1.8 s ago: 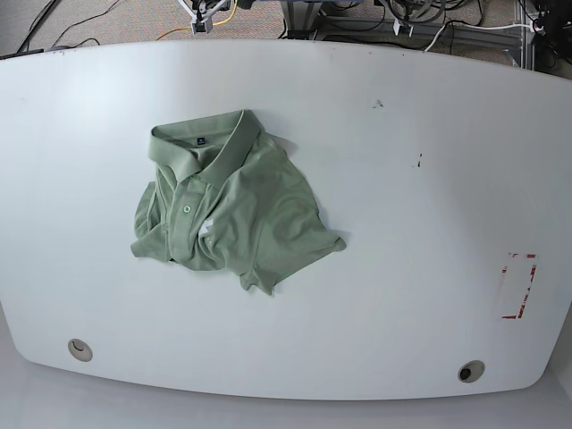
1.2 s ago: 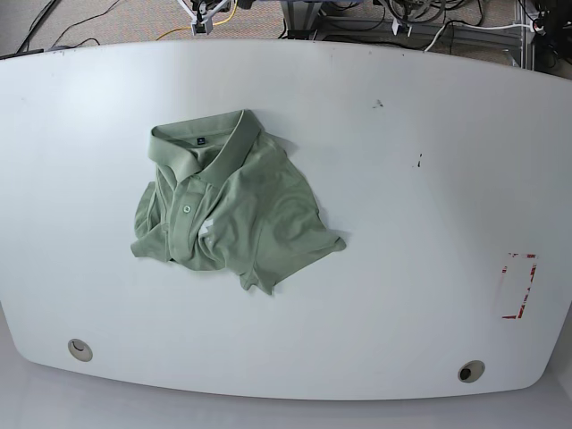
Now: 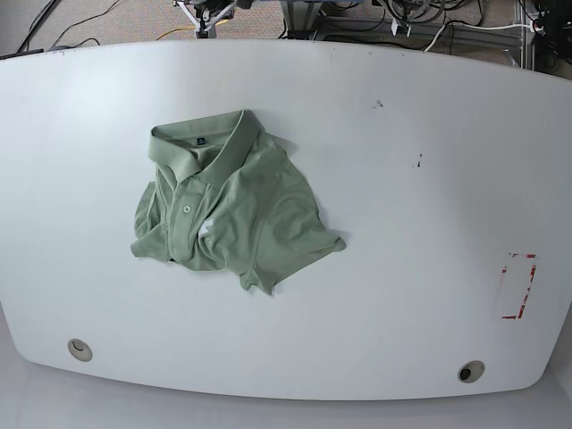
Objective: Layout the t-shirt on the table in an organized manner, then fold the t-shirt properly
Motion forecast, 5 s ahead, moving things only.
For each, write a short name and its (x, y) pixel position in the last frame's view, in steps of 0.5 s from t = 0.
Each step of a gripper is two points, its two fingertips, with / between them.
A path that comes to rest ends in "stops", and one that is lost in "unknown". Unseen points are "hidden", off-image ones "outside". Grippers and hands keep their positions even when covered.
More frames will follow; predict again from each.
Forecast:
robot's left gripper: (398, 9)/(381, 7) (398, 9)/(381, 7) (399, 10)/(382, 8) (400, 7)/(383, 5) outside outside outside (470, 12)/(447, 6) (484, 60)/(460, 54) (485, 92)/(461, 87) (469, 121)/(434, 113)
robot's right gripper: (229, 16)/(225, 16) (228, 15)/(224, 15) (227, 13)/(223, 12) (227, 10)/(224, 10) outside outside outside outside (204, 20)/(199, 21) (202, 81)/(196, 82) (236, 123)/(204, 129)

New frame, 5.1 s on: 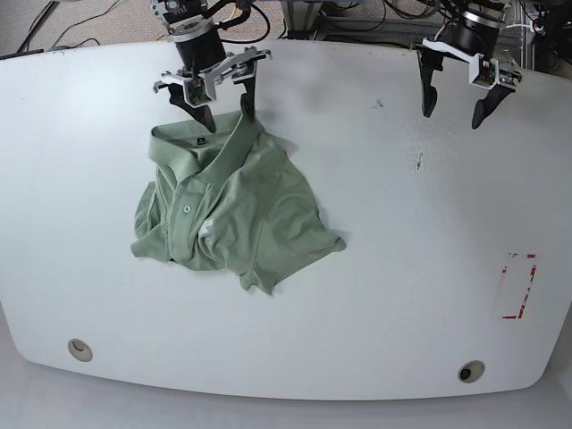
green polo shirt: (235, 205) (235, 205) (235, 206) (236, 207) (236, 208) (234, 199) (217, 175) (202, 167) (189, 173) (156, 173) (140, 170)
robot's left gripper: (474, 128)/(431, 117) (474, 131)/(432, 121) (474, 131)/(432, 121) (475, 131)/(432, 121) (475, 131)/(432, 121) (475, 131)/(432, 121) (475, 132)/(433, 122) (462, 136)/(419, 123) (432, 142)/(389, 125) (407, 160)/(367, 142) (334, 200)/(294, 179)
robot's right gripper: (249, 123)/(216, 130) (264, 127)/(232, 135) (249, 128)/(220, 134) (265, 126)/(235, 133) (253, 132)/(250, 133) (232, 106)/(231, 106) (165, 87)/(163, 87) (118, 114)/(117, 114) (77, 169)/(76, 169) (34, 165)/(33, 165) (52, 161)/(51, 161)

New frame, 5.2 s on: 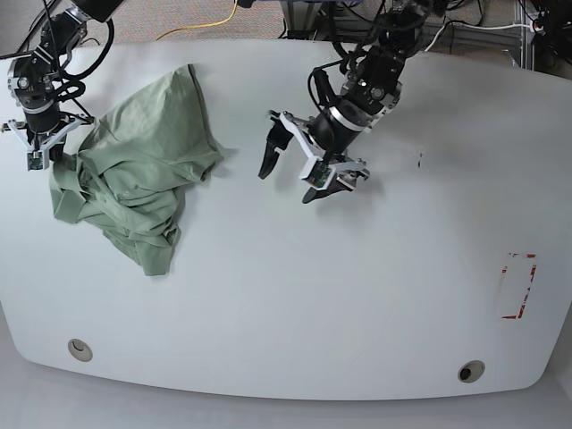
green polo shirt: (140, 169) (141, 170) (141, 170) (141, 170) (162, 172) (206, 176) (276, 174) (294, 172) (309, 162) (320, 157) (320, 155)
robot's left gripper: (303, 203)/(266, 182) (247, 187)/(216, 163) (226, 183)/(198, 161) (198, 174)/(182, 160) (193, 167)/(192, 166) (271, 181)/(269, 179) (354, 160)/(352, 158) (379, 154)/(377, 152) (401, 150)/(399, 148) (414, 150)/(402, 141) (420, 154)/(395, 136)
robot's right gripper: (56, 159)/(55, 159) (76, 157)/(75, 157) (82, 154)/(81, 154) (87, 150)/(86, 150) (95, 151)/(94, 151) (135, 153)/(134, 153) (176, 159)/(175, 159) (147, 157)/(145, 157) (109, 154)/(109, 154) (111, 151)/(110, 151) (207, 147)/(179, 155)

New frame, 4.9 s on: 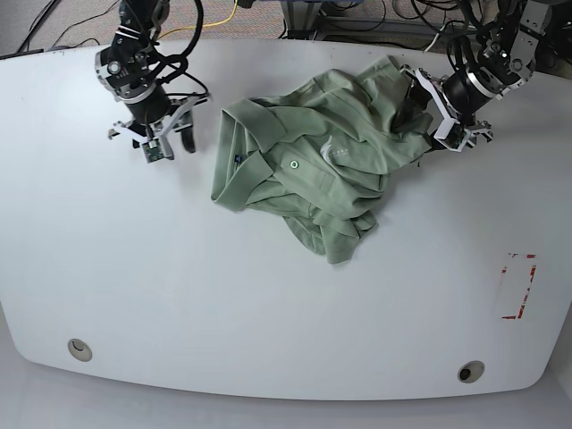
green polo shirt: (320, 155) (320, 155) (322, 153) (333, 156) (336, 156) (327, 150) (316, 145) stops
robot's left gripper: (420, 154)/(395, 136) (422, 156)/(394, 136) (423, 159)/(393, 137) (422, 168)/(392, 146) (446, 193)/(414, 173) (455, 230)/(420, 214) (432, 243)/(401, 236) (410, 232)/(380, 225) (455, 207)/(425, 198) (447, 183)/(420, 174) (443, 171)/(419, 165)
robot's right gripper: (187, 152)/(169, 157) (233, 142)/(192, 155) (250, 143)/(213, 152) (259, 149)/(240, 154) (251, 149)/(250, 150) (234, 136)/(232, 137) (223, 128)/(222, 129) stops

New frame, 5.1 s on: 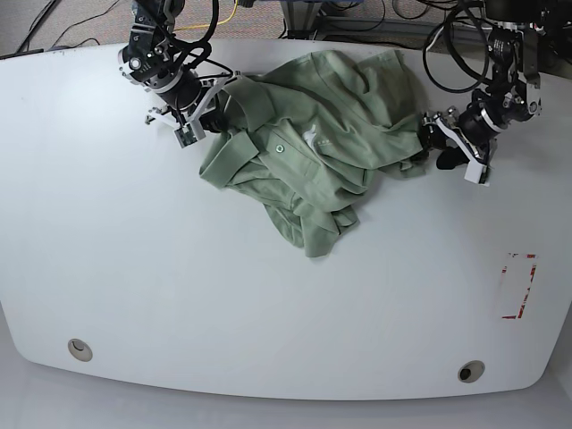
green polo shirt: (315, 142) (315, 142) (315, 142) (315, 142) (315, 142) (323, 152) (318, 164) (303, 170) (300, 170) stops
robot's left gripper: (439, 171)/(414, 164) (423, 169)/(399, 161) (418, 186)/(394, 180) (403, 187)/(392, 183) (396, 182)/(395, 181) (426, 211)/(425, 211) (465, 238)/(464, 238) (505, 244)/(503, 244) (528, 212)/(527, 211) (525, 193)/(523, 192) (518, 192)/(517, 192)
robot's right gripper: (221, 130)/(220, 131) (221, 130)/(220, 130) (221, 128)/(220, 129) (221, 128)/(220, 129) (221, 129)/(220, 129) (216, 147)/(214, 147) (161, 174)/(160, 174) (118, 191)/(116, 192) (102, 192)/(100, 192) (122, 194)/(93, 199) (160, 171)/(107, 179)

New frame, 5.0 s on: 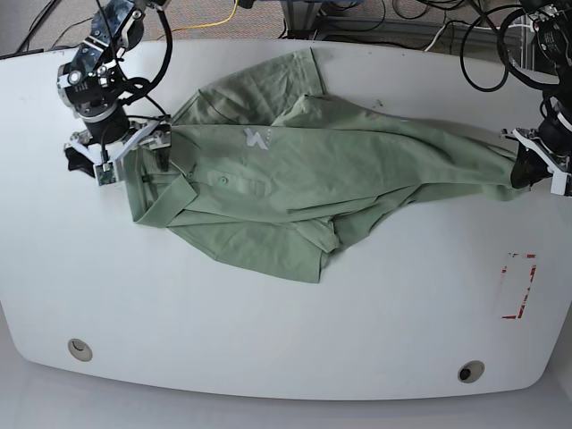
robot's left gripper: (518, 192)/(517, 192) (518, 193)/(517, 192) (518, 193)/(517, 192) (518, 192)/(517, 192) (518, 192)/(517, 192) (518, 192)/(517, 191) (513, 191)/(512, 191) (503, 190)/(502, 189) stops
robot's right gripper: (160, 171)/(107, 179) (199, 127)/(151, 132) (212, 93)/(171, 93) (229, 100)/(191, 101) (237, 104)/(210, 106) (222, 116)/(216, 116) (220, 114)/(216, 114) (230, 95)/(200, 98) (231, 84)/(202, 87) (247, 108)/(221, 109) (256, 123)/(231, 126)

